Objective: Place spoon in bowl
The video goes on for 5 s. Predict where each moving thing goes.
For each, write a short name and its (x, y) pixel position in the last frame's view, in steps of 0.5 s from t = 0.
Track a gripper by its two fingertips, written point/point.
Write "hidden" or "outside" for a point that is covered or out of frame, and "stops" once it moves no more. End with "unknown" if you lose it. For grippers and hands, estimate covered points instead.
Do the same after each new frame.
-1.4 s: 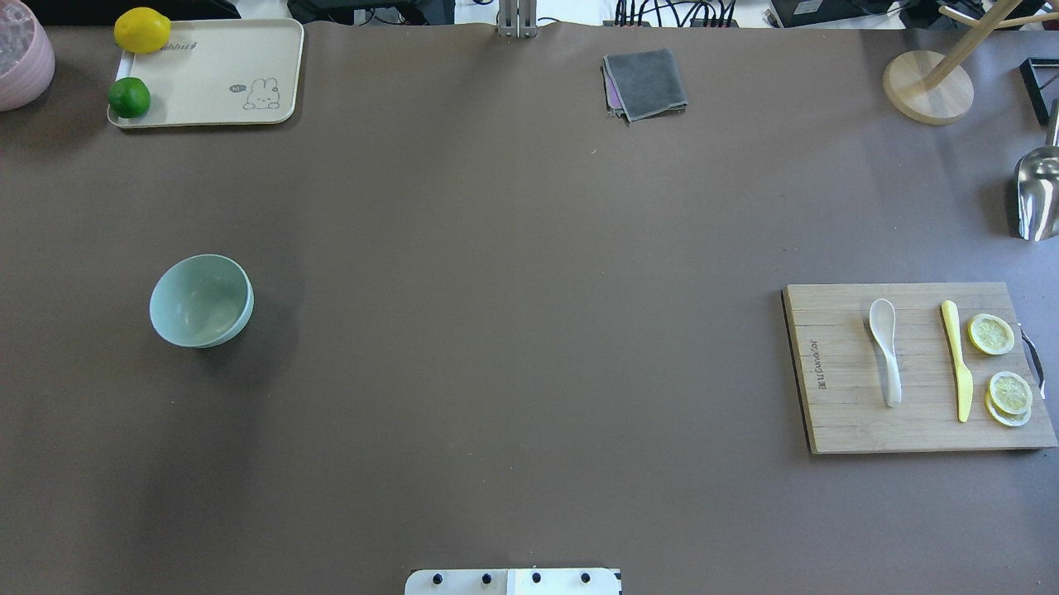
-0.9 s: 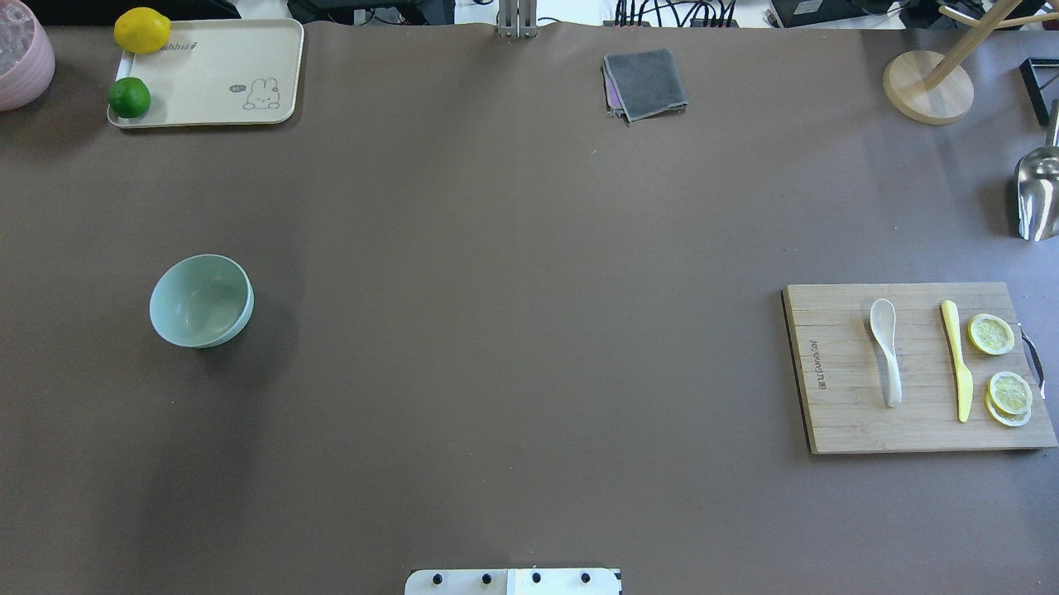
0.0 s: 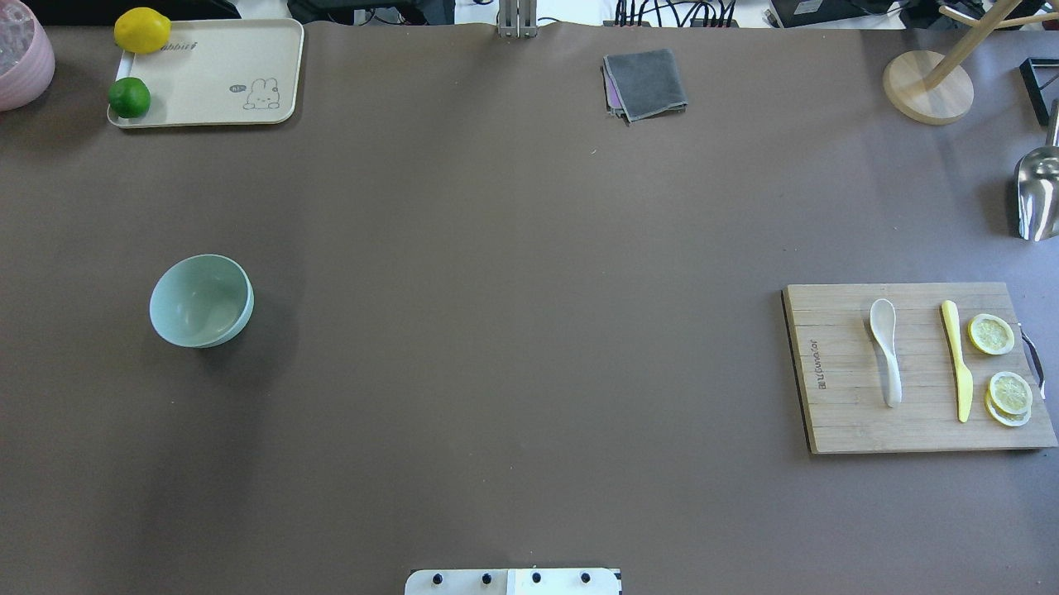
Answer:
light green bowl: (202, 301) (202, 301) (202, 301) (202, 301) (202, 301) (202, 301) (202, 301) (203, 301) (207, 302) (232, 296) (356, 284)
robot's left gripper: outside outside outside outside outside outside/(44, 277) (106, 280)/(161, 288) (136, 278)/(186, 285) (152, 289)/(189, 295) (188, 293)/(190, 293) (316, 293)/(319, 292)
robot's right gripper: outside outside outside outside outside outside (1011, 300)/outside (975, 314)/(1030, 303) (959, 317)/(1015, 311) (950, 321)/(1005, 315) (918, 335)/(969, 328)

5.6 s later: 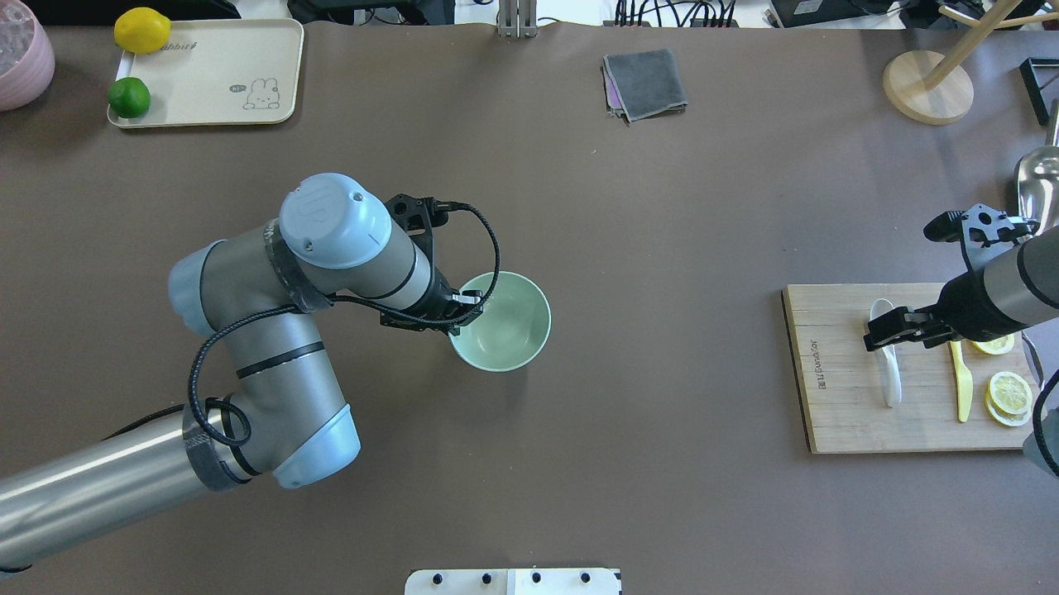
light green bowl: (500, 321) (522, 324) (533, 326) stops
white ceramic spoon: (887, 347) (887, 347) (887, 347) (884, 346) (876, 342) (869, 339) (788, 327) (651, 310) (551, 314) (545, 324) (539, 342)
robot's left gripper: (450, 328)/(453, 327) (480, 330)/(482, 330) (485, 331)/(488, 331) (480, 331)/(495, 330) (462, 324)/(510, 320) (460, 312)/(518, 308) (395, 294)/(457, 290) (297, 272)/(359, 276) (254, 253)/(316, 260) (251, 250)/(313, 256) (239, 242)/(302, 247)
robot's right gripper: (863, 344)/(915, 341) (838, 340)/(890, 342) (847, 346)/(895, 348) (855, 356)/(897, 357) (865, 361)/(887, 361) (866, 360)/(877, 360) (790, 328)/(800, 329) (638, 322)/(648, 322) (544, 331)/(554, 331) (536, 341)/(547, 340) (533, 319)/(582, 319)

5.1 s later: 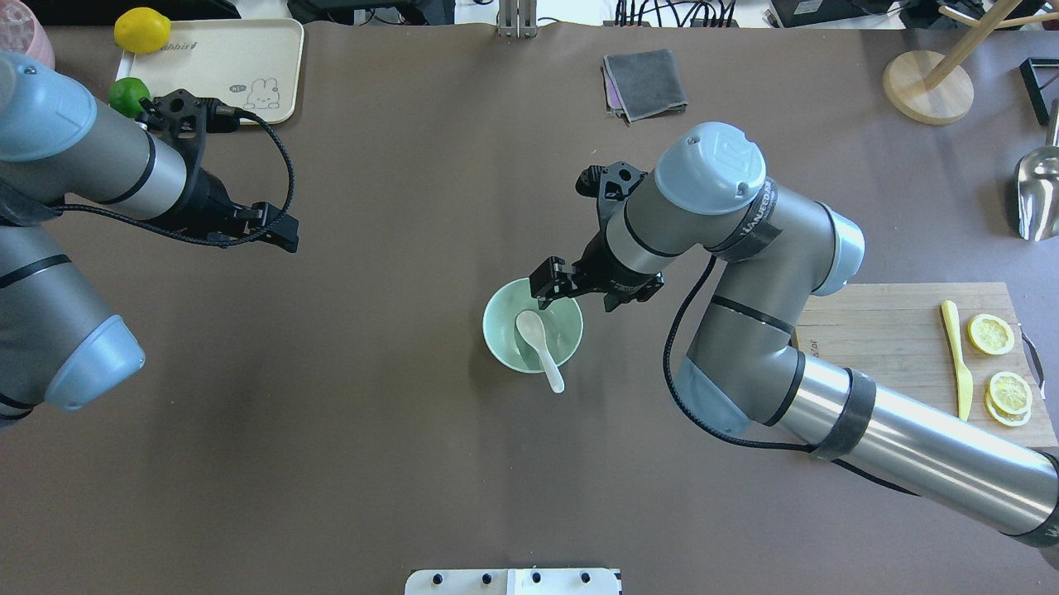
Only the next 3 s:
robot's left gripper: (225, 239)/(288, 244) (79, 221)/(141, 235) outside outside outside outside outside
robot's right gripper: (547, 300)/(605, 302) (731, 234)/(786, 233) (1018, 237)/outside outside outside stops

